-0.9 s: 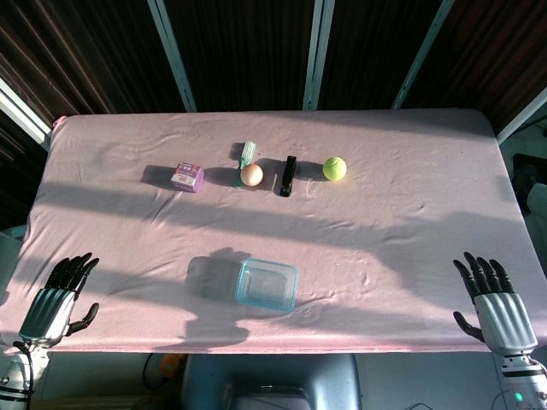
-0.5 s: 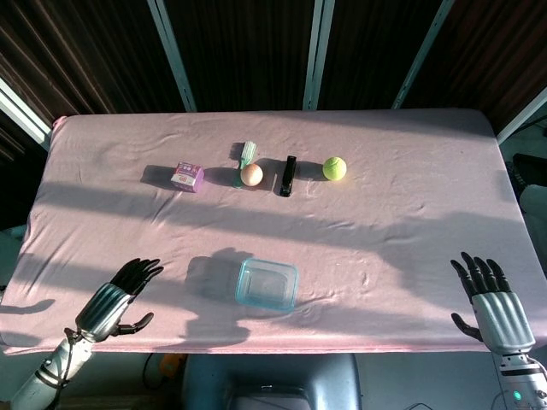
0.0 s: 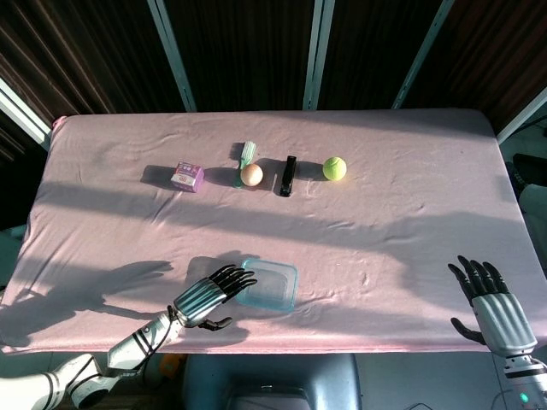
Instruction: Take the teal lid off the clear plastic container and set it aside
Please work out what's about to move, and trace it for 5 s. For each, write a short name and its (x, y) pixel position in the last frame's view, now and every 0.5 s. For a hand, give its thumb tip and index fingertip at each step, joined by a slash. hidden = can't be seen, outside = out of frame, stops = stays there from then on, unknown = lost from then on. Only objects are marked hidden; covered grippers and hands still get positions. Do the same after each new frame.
teal lid: (267, 284) (267, 284) (270, 283) (277, 285) (281, 287) (279, 286) (276, 285) stops
clear plastic container: (267, 286) (267, 286) (270, 284) (277, 287) (281, 289) (279, 288) (276, 287) stops
left robot hand: (231, 319)/(257, 281) (246, 305)/(270, 266) (252, 302)/(275, 264) (260, 306)/(282, 267) (263, 309)/(284, 269) (262, 308)/(282, 268) (259, 307)/(279, 267) (258, 307)/(277, 267) stops
right robot hand: (452, 319)/(449, 265) (450, 323)/(444, 268) (447, 323)/(440, 269) (417, 313)/(403, 263) (366, 310)/(347, 274) (321, 316)/(304, 293) (303, 314)/(291, 298) (299, 312)/(290, 298) (297, 311)/(289, 299) (295, 309)/(288, 297) (295, 306)/(287, 291)

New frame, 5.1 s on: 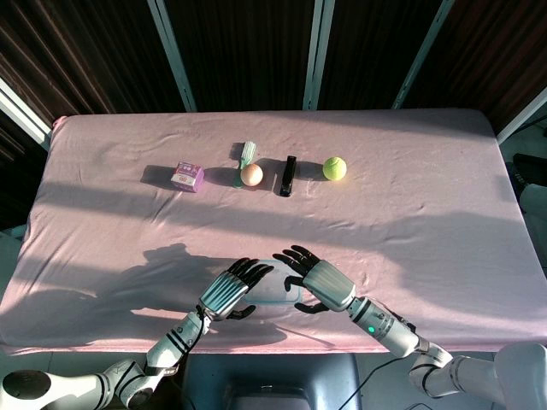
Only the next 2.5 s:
teal lid: (273, 282) (279, 284) (278, 286) (281, 278) (332, 247) (350, 254)
clear plastic container: (273, 284) (279, 286) (278, 290) (281, 294) stops
left robot hand: (255, 306)/(273, 267) (255, 310)/(276, 272) (252, 307)/(273, 269) (249, 296)/(267, 257) (206, 286)/(221, 247) (146, 283)/(153, 239)
right robot hand: (295, 305)/(287, 290) (292, 290)/(285, 280) (287, 292)/(289, 291) (291, 284)/(296, 284) (339, 255)/(342, 255) (363, 274)/(340, 231)

